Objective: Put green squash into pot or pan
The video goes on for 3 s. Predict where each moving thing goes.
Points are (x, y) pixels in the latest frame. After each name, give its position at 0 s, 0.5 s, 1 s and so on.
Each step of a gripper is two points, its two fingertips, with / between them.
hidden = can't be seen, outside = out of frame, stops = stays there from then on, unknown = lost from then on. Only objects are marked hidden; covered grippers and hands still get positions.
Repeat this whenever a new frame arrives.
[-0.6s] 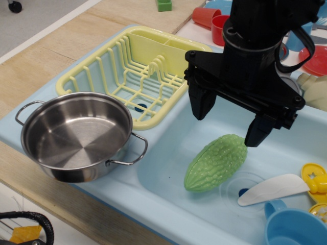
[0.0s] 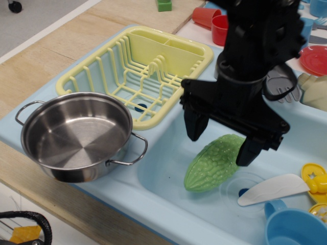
bumpy green squash: (216, 163) (218, 164) (220, 152) (219, 119) (175, 91) (95, 89) (66, 87)
black robot gripper: (194, 139)/(242, 165) (198, 153)/(242, 173) (199, 148)/(241, 166) (195, 114)/(239, 135) (151, 86)/(199, 108) (72, 82)/(125, 102) (44, 81)/(97, 99)

